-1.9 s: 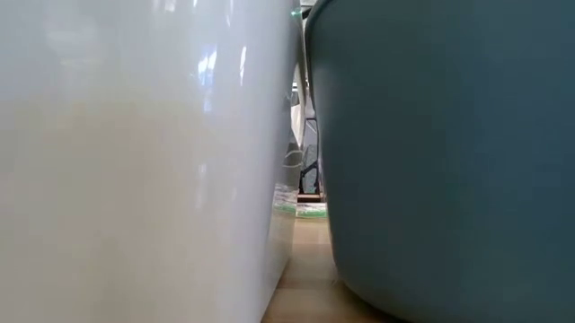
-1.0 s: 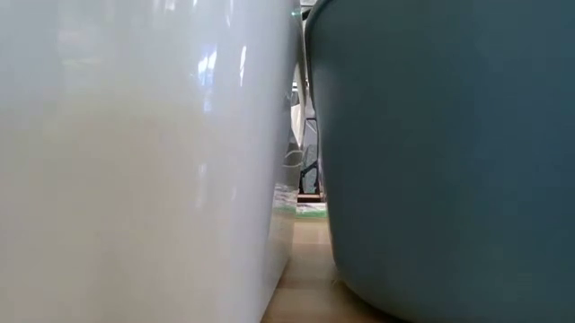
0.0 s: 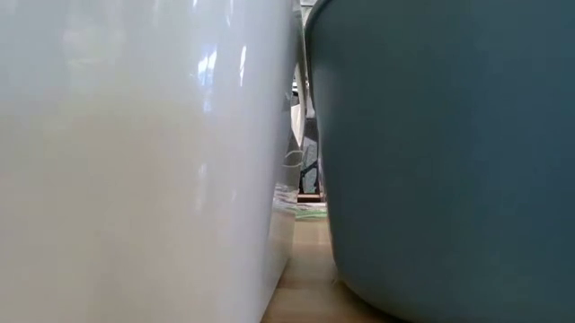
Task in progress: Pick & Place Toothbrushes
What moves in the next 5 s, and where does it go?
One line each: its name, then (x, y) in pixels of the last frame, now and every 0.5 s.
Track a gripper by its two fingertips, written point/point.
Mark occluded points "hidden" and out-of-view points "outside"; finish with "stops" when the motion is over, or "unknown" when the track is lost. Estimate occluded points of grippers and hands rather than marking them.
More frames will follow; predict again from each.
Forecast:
black robot gripper: (280, 190)/(338, 196) (279, 195)/(334, 199) (277, 208)/(331, 211) (275, 214)/(326, 216) (277, 216)/(327, 218) (280, 216)/(327, 218) (289, 214)/(318, 215) (293, 206)/(299, 207) outside outside outside

